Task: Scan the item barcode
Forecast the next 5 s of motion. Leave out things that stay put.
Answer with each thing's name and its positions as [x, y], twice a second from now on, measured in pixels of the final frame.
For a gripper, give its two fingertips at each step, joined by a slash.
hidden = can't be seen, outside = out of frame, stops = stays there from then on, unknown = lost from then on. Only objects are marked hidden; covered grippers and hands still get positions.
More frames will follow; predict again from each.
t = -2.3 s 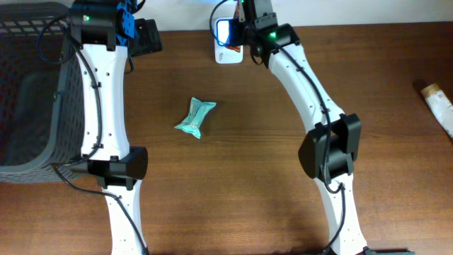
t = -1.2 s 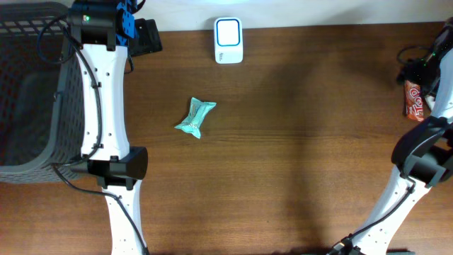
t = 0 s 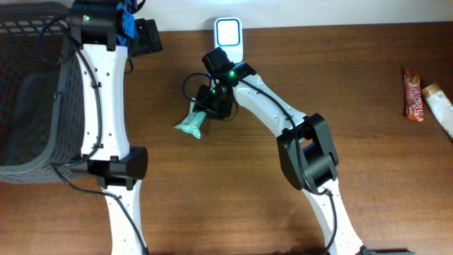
teal packet: [195, 118] [211, 101] [228, 87] [236, 44] [231, 23] [356, 67] [424, 116] [429, 138] stops
right gripper: [197, 105]/[210, 115] [214, 95]/[220, 95] [230, 84]/[234, 79] [237, 48]/[242, 39] [232, 31]/[239, 19] [356, 63]/[365, 64] [429, 96]/[440, 106] [433, 90]/[448, 103] [385, 153]/[399, 134] [345, 171]/[363, 163] [320, 162]/[345, 175]

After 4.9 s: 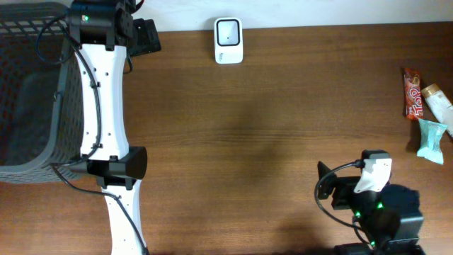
left gripper: [139, 20]/[152, 20] [139, 20]/[152, 20] [139, 20]/[152, 20] [143, 23]/[157, 24] [149, 28]/[163, 29] [123, 125]/[162, 125] [116, 152]/[159, 151] [115, 161]/[156, 159] stops
right gripper: [320, 163]/[344, 177] [318, 159]/[349, 165] [315, 155]/[354, 153] stops

